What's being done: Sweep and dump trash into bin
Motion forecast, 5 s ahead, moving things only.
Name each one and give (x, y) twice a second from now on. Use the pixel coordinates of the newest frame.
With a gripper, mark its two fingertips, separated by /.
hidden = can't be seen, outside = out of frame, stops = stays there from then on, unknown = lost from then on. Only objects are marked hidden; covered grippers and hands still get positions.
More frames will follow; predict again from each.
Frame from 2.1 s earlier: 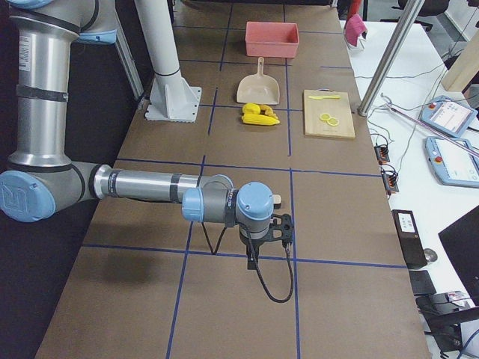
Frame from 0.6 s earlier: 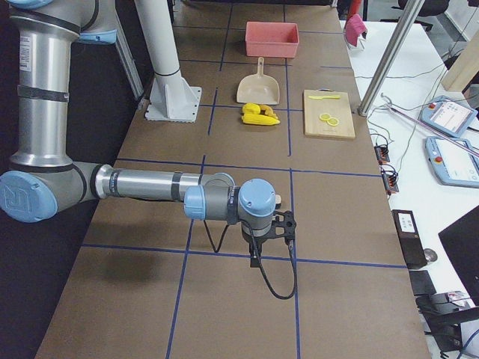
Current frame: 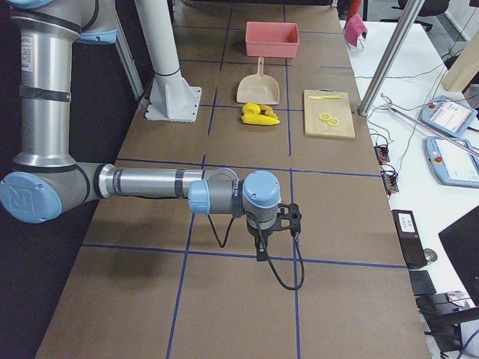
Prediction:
robot's left gripper: outside (279, 1)/(273, 7) (284, 11)/(275, 16) (283, 23)/(272, 27) (283, 28)/(271, 32) stops
robot's right gripper: (260, 227)/(262, 254) (264, 221)/(265, 248) (271, 209)/(271, 235) (272, 197)/(271, 221) (253, 189)/(250, 212) (244, 185)/(240, 205) (237, 184)/(234, 203) (231, 188)/(229, 207) (231, 190)/(229, 206) (231, 191)/(229, 206) (231, 195)/(230, 203)

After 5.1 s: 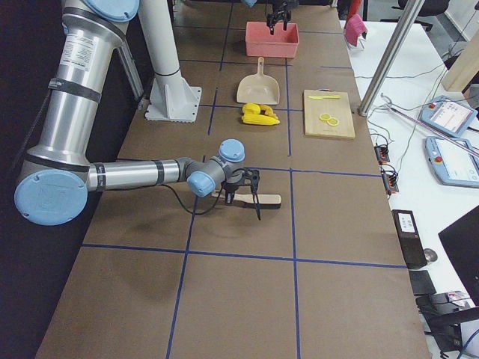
beige hand brush with black bristles: (251, 200) (254, 187) (257, 175) (260, 163) (261, 159) (262, 155) (262, 153) stops
robot's left gripper: (284, 31)/(273, 35) (283, 33)/(271, 37) (283, 35)/(268, 38) (276, 46)/(260, 46) (264, 60)/(249, 58) (269, 63)/(254, 62) (269, 66)/(254, 65) (265, 70)/(250, 68) (267, 70)/(253, 69) (266, 71)/(255, 70) (264, 70)/(259, 70)
robot's right gripper: (231, 196)/(230, 202) (233, 193)/(232, 198) (233, 178)/(232, 183) (239, 160)/(238, 165) (242, 150)/(241, 155) (242, 149)/(241, 154) (241, 148)/(241, 153) stops

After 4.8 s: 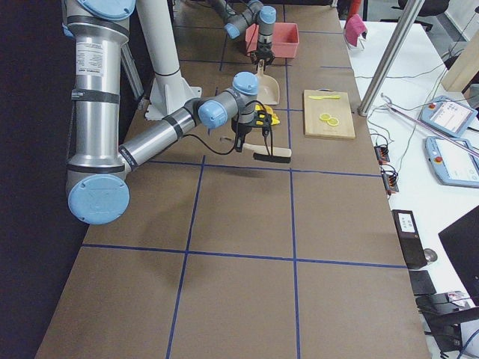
beige hand brush with black bristles: (260, 150) (261, 148) (261, 144) (262, 138) (262, 133) (261, 128) (259, 124) (257, 120) (257, 113) (258, 107) (258, 102)
yellow toy corn cob: (260, 120) (260, 120) (260, 120) (260, 120) (260, 120) (260, 119) (260, 119) (260, 118) (260, 114) (260, 110) (259, 106)
yellow lumpy toy vegetable: (251, 109) (251, 109) (251, 109) (251, 109) (251, 109) (251, 109) (252, 109) (253, 109) (252, 104) (252, 100) (252, 96)
tan toy ginger root: (268, 111) (268, 111) (268, 111) (268, 111) (268, 111) (268, 111) (268, 111) (268, 110) (273, 107) (276, 103) (275, 97)
robot's right gripper: (240, 146)/(239, 151) (241, 143)/(240, 148) (242, 131)/(241, 136) (241, 128)/(240, 133) (244, 126)/(244, 130) (242, 126)/(242, 130) (240, 125)/(240, 129) (240, 117)/(240, 120) (240, 108)/(240, 111) (241, 103)/(241, 106) (244, 100)/(244, 103)

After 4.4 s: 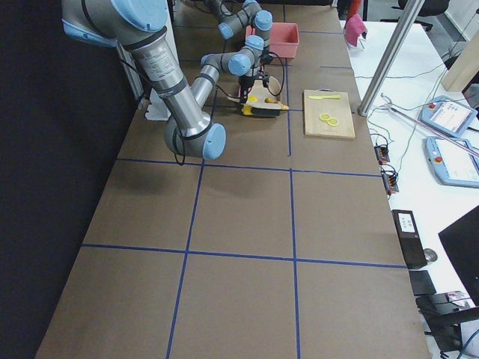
beige hand brush with black bristles: (257, 108) (258, 103) (259, 98) (259, 94) (256, 92) (257, 90) (259, 88) (264, 89) (271, 90) (275, 96) (277, 108)
beige dustpan: (260, 87) (260, 87) (260, 87) (260, 87) (260, 87) (260, 87) (260, 87) (258, 86) (255, 84) (260, 74) (275, 55)
yellow toy corn cob: (260, 111) (259, 107) (259, 103) (258, 99) (257, 98) (256, 97) (255, 96) (252, 94) (249, 91) (255, 80) (273, 59)
yellow lumpy toy vegetable: (251, 100) (252, 96) (252, 93) (252, 89) (252, 88) (251, 89) (250, 89) (247, 88) (243, 85) (249, 75) (267, 56)
tan toy ginger root: (276, 104) (275, 98) (273, 92) (272, 87) (270, 87) (269, 87) (268, 87) (265, 86) (260, 85) (265, 74) (281, 52)
robot's left gripper: (262, 69)/(257, 69) (263, 69)/(257, 69) (263, 69)/(257, 69) (263, 69)/(257, 69) (263, 68)/(257, 68) (263, 68)/(257, 68) (261, 70)/(256, 70) (257, 73)/(252, 73) (255, 73)/(250, 72) (258, 67)/(252, 66) (265, 52)/(260, 51)
robot's right gripper: (241, 104)/(241, 107) (243, 100)/(243, 104) (245, 96)/(245, 99) (243, 92)/(243, 96) (239, 90)/(240, 93) (240, 88)/(240, 91) (243, 86)/(243, 89) (247, 84)/(247, 88) (255, 79)/(255, 83) (256, 93)/(256, 97) (256, 104)/(255, 108)

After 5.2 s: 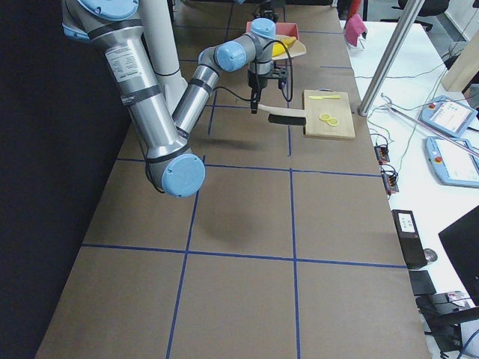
beige hand brush with black bristles: (278, 114) (270, 128) (261, 142) (256, 153) (252, 163) (251, 170) (251, 174) (250, 176) (250, 181) (252, 194) (252, 204)
beige dustpan: (283, 45) (284, 27) (284, 9) (280, 4) (275, 2) (268, 2) (263, 2) (263, 2) (264, 2) (266, 3) (268, 5)
yellow toy corn cob: (281, 49) (282, 31) (283, 13) (280, 7) (275, 4) (268, 4) (263, 5) hidden hidden hidden hidden
yellow lumpy toy vegetable: (275, 47) (275, 29) (274, 11) (271, 5) (267, 2) (260, 2) (255, 11) (254, 28) (253, 40) hidden hidden
tan toy ginger root: (289, 41) (287, 24) (285, 6) hidden hidden hidden hidden hidden (263, 40) stops
robot's left gripper: (266, 38)/(261, 39) (268, 12)/(264, 13) (261, 1)/(258, 2) outside outside outside outside outside outside outside outside
robot's right gripper: (255, 108)/(254, 112) (249, 120)/(249, 124) (236, 142)/(235, 147) (232, 158)/(231, 162) (230, 162)/(229, 166) (230, 164)/(229, 168) (230, 171)/(229, 176) (229, 173)/(229, 178) (230, 175)/(229, 180) (232, 188)/(231, 193) (232, 198)/(231, 204)

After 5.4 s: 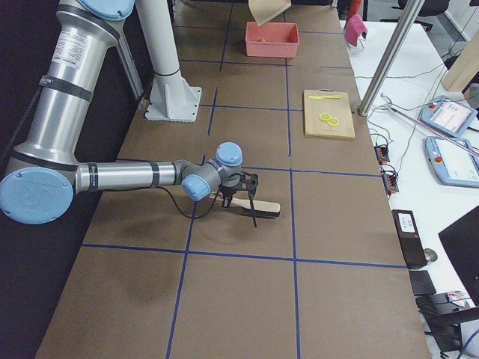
beige dustpan: (269, 6) (269, 6) (270, 7) (271, 7) (271, 9) (271, 13) (265, 29) (264, 49) (264, 66) (259, 75) (257, 80)
robot's left gripper: outside outside outside outside outside outside (258, 15)/(253, 16) (258, 34)/(252, 34) (265, 49)/(259, 50) (260, 60)/(254, 60) (261, 64)/(255, 64)
robot's right gripper: (229, 199)/(228, 205) (229, 198)/(228, 203) (229, 197)/(228, 203) (228, 197)/(227, 204) (230, 191)/(227, 206) (241, 184)/(238, 204) (256, 182)/(251, 203) (263, 179)/(259, 200) (262, 185)/(262, 208) (258, 193)/(259, 216) (257, 194)/(259, 217)

